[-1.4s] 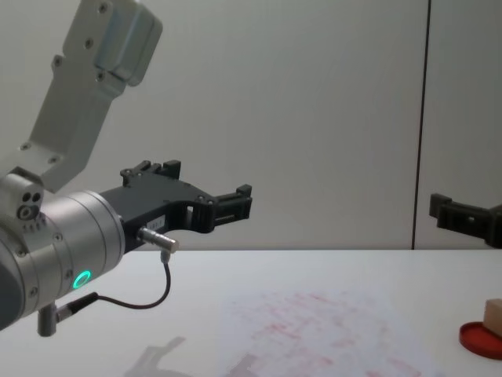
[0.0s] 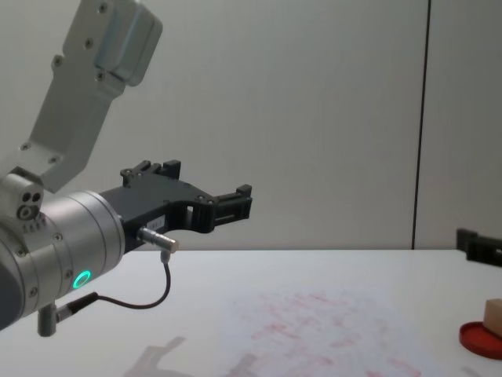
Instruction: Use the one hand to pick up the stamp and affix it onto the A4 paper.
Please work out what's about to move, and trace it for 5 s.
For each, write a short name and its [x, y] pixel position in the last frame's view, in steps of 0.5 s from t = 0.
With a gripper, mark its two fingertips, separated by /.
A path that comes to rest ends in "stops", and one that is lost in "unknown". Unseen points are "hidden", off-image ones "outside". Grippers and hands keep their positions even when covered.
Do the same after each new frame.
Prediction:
wooden block stamp: [500, 321] [500, 321] [500, 321] [500, 321] [500, 321] [499, 311] [468, 306] [420, 307] [398, 341] [384, 368] [382, 375]
right gripper: [463, 240]/[500, 235] [479, 275]/[500, 269] [485, 302]/[500, 294] [482, 317]/[500, 309] [491, 322]/[500, 316] [491, 313]/[500, 309] [460, 306]/[478, 302] [413, 306]/[438, 302] [390, 342]/[416, 336] [375, 367]/[402, 360] [374, 375]/[402, 374]

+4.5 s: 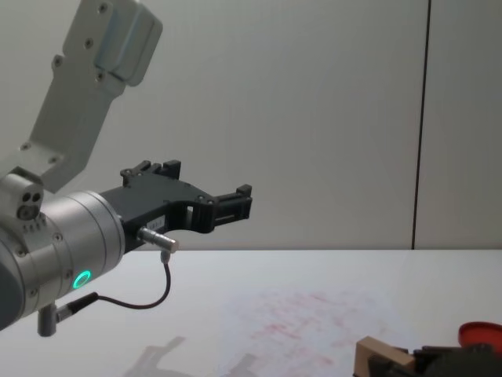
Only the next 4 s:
wooden block stamp: [384, 368] [382, 375] [382, 375] [383, 369] [414, 310] [458, 285] [493, 301] [499, 307] [497, 319]
right gripper: [375, 367]/[402, 360] [374, 375]/[402, 374] [374, 375]/[401, 375] [375, 368]/[402, 362] [406, 308]/[432, 303] [449, 284]/[475, 280] [486, 301]/[500, 297] [493, 308]/[500, 304] [488, 321]/[500, 317]

